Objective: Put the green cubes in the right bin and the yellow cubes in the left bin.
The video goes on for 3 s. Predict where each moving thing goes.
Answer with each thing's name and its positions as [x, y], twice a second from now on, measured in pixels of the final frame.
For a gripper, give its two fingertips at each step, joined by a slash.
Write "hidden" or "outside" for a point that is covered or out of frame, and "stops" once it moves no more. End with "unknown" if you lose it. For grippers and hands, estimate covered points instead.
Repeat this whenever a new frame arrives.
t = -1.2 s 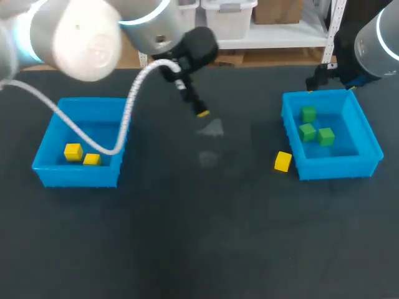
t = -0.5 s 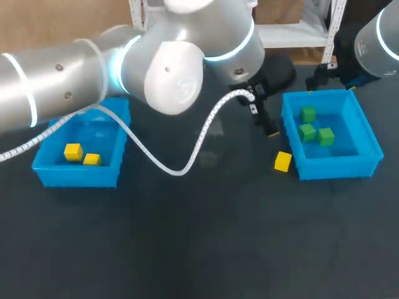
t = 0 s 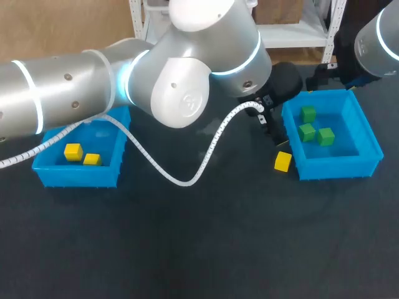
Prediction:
yellow cube: [283, 161] [283, 161] [283, 161] [283, 161] [282, 160] [255, 138] [237, 123]
robot's left gripper: [267, 111]/[280, 141] [265, 121]/[280, 150] [265, 131]/[278, 160] [272, 139]/[285, 167] [273, 142]/[286, 169] [269, 144]/[274, 153] [206, 106]/[214, 114]

